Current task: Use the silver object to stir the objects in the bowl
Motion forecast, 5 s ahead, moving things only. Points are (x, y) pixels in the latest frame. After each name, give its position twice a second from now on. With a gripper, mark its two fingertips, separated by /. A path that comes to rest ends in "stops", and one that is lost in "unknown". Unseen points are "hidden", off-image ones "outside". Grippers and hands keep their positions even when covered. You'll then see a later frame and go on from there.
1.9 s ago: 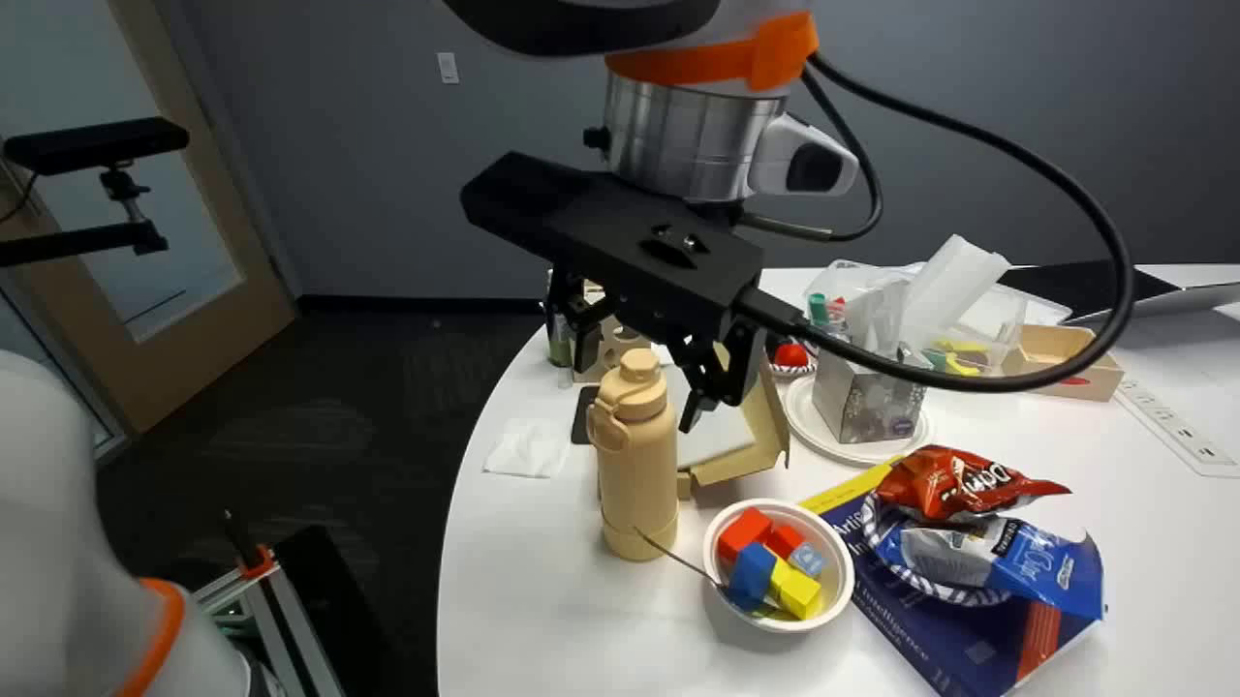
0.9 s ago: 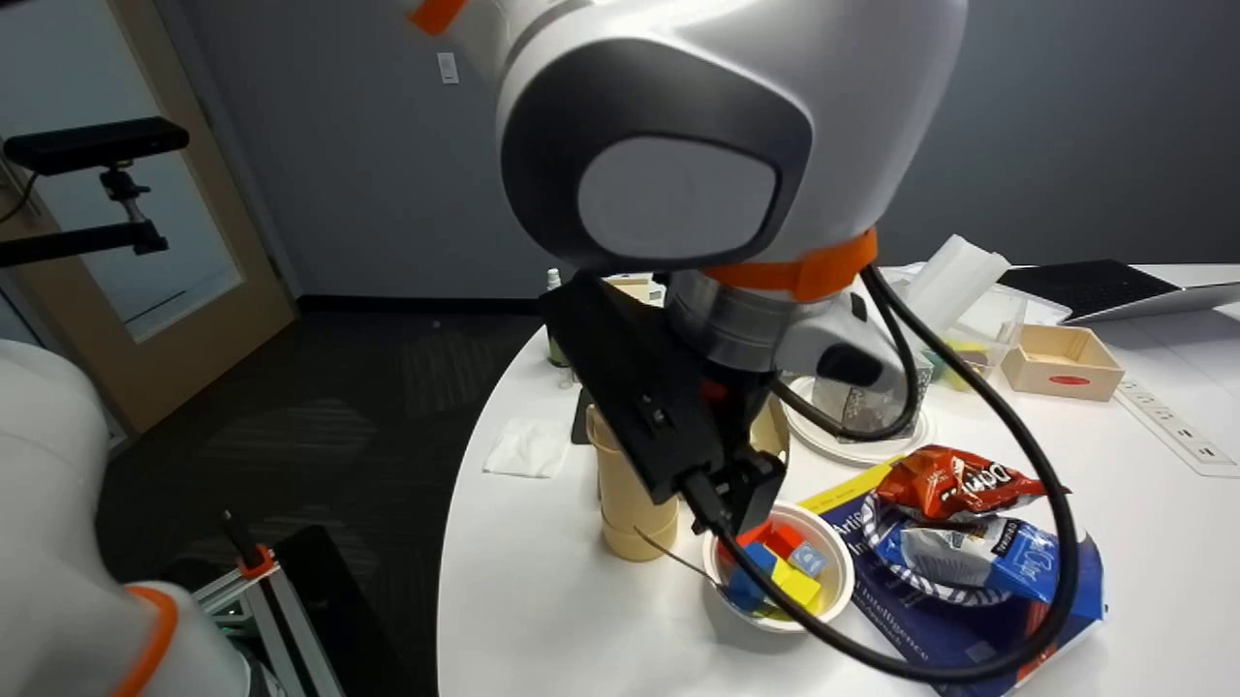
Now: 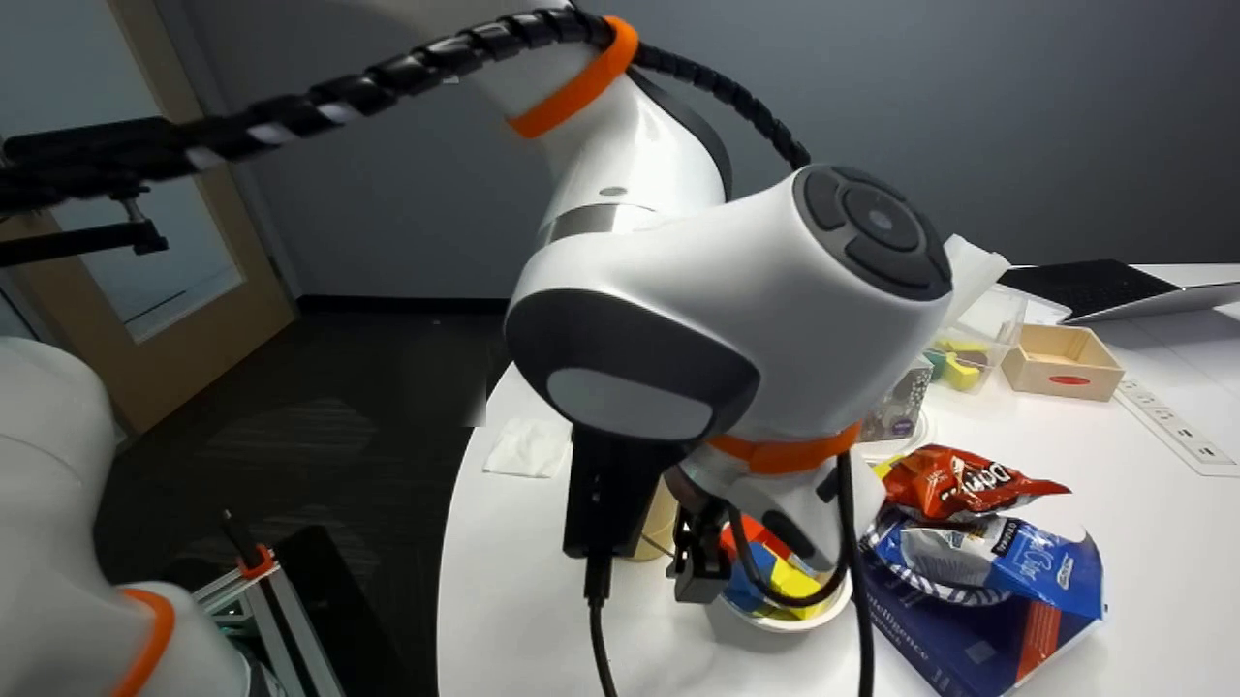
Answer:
gripper: (679, 570)/(675, 475) (659, 570)/(672, 479) (660, 596)/(688, 504) (658, 601)/(695, 512) (643, 593)/(684, 508) (638, 591)/(680, 507) (643, 578)/(673, 519) (657, 554)/(662, 544) (666, 543)/(667, 539) (657, 525)/(658, 522) (629, 523)/(630, 519)

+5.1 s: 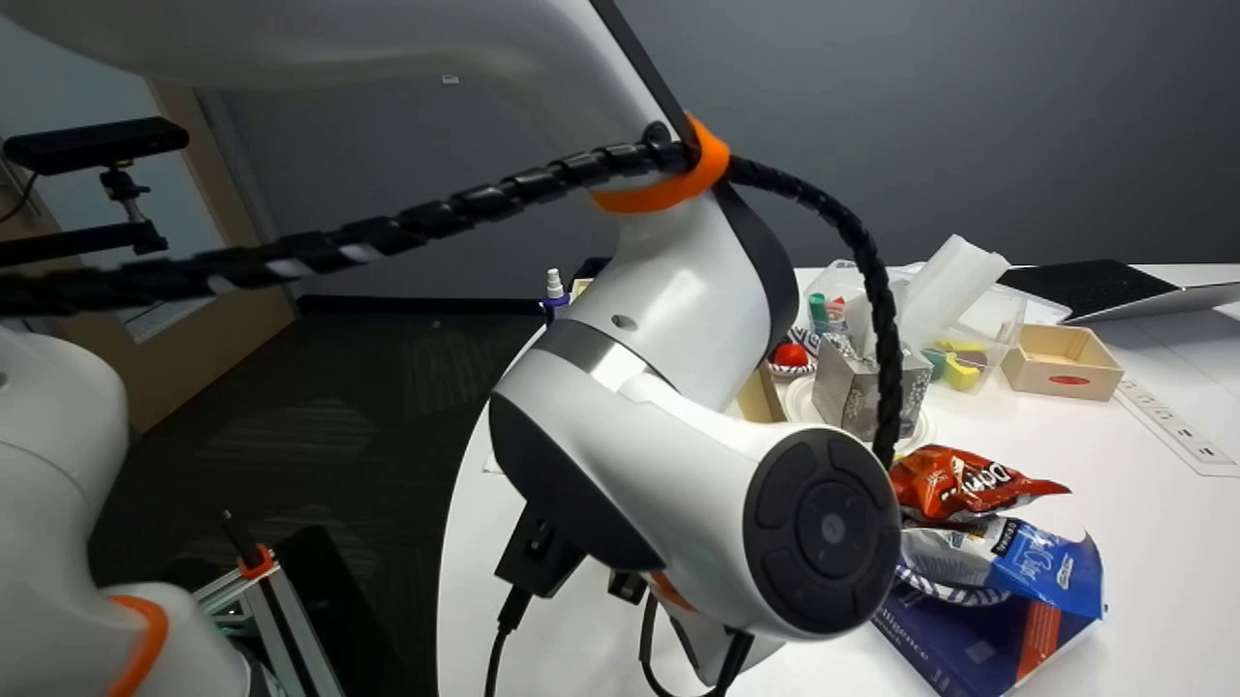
silver spoon: hidden hidden hidden hidden hidden (682, 565) (659, 560) (656, 579) (667, 601) (656, 602) (644, 604)
white bowl: hidden hidden hidden hidden hidden (747, 579) (741, 570) (734, 576) (733, 597) (728, 601) (723, 605)
yellow block: hidden hidden hidden hidden hidden (761, 601) (767, 590) hidden (703, 600) (696, 605) (689, 610)
light blue block: hidden hidden hidden hidden hidden (728, 597) (727, 600) hidden hidden hidden (696, 629)
orange-red block: hidden hidden hidden hidden hidden (707, 562) (699, 569) hidden (723, 623) hidden hidden
gripper: (629, 522)/(630, 518) (634, 519)/(635, 516) (628, 540)/(629, 537) (626, 574)/(627, 570) (637, 556)/(637, 553) (638, 518)/(638, 515) (593, 506)/(593, 503) (591, 542)/(591, 539) (624, 554)/(624, 551) (608, 527)/(609, 523) (568, 545)/(569, 541)

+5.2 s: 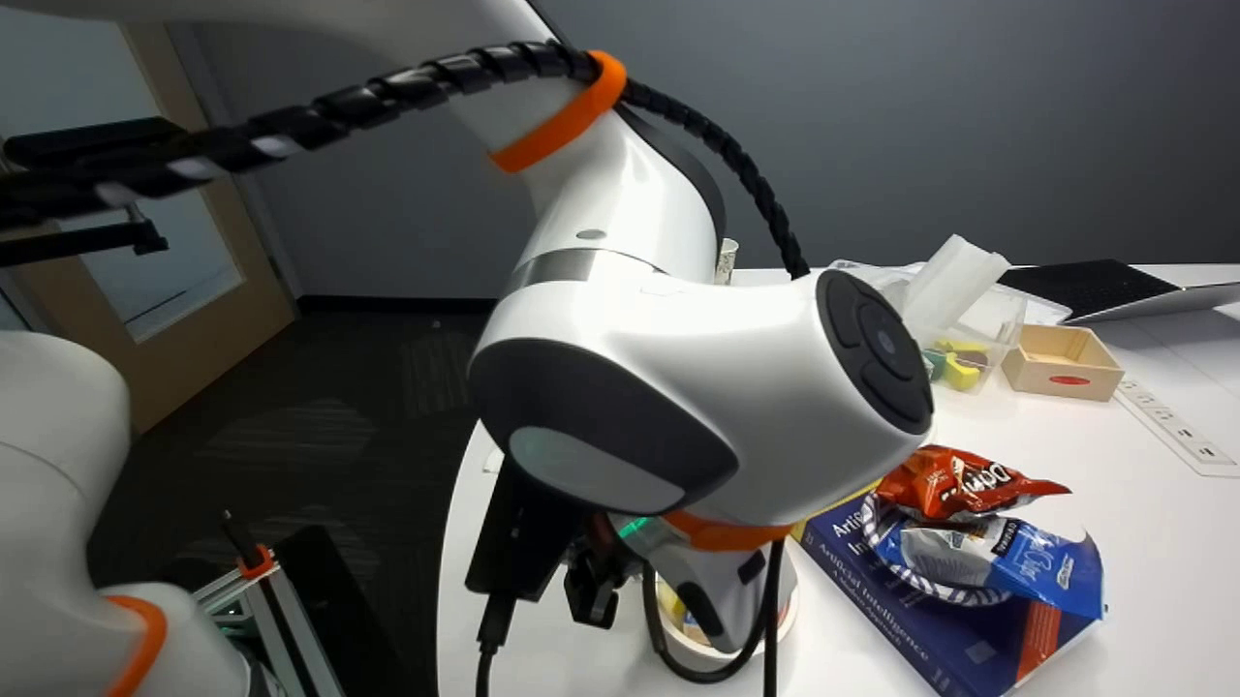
silver spoon: (639, 604) (663, 616) (670, 610) (660, 612) (647, 623) (642, 622) (640, 617) (638, 612) (648, 625) (666, 641) (667, 663)
white bowl: (721, 606) (760, 636) (773, 645) (761, 646) (745, 648) (733, 645) (722, 640) (712, 635) (728, 656) (745, 666) (760, 675)
yellow block: (686, 612) (728, 635) (742, 641) (731, 649) (715, 662) (707, 660) (701, 652) (696, 643) (715, 667) (733, 681) (745, 689)
dark blue block: hidden (736, 606) (734, 606) (726, 610) (716, 616) (707, 612) (699, 604) (690, 597) (706, 628) (720, 643) (732, 652)
light blue block: (696, 629) (745, 669) (755, 674) (743, 675) (729, 685) (719, 683) (710, 678) (702, 672) hidden hidden hidden
orange-red block: hidden (776, 667) (789, 675) (778, 678) (763, 682) (753, 680) (744, 675) (735, 670) (767, 671) (788, 679) (800, 683)
red block: hidden (808, 634) (815, 634) (803, 639) (789, 651) (779, 649) (770, 641) (762, 634) (781, 642) (802, 653) (814, 658)
gripper: (569, 560)/(570, 556) (605, 591)/(605, 587) (626, 582)/(627, 579) (598, 564)/(599, 560) (578, 601)/(579, 597) (592, 625)/(593, 621) (597, 593)/(597, 589) (569, 593)/(570, 589) (588, 629)/(589, 625) (619, 643)/(619, 639) (618, 658)/(618, 653)

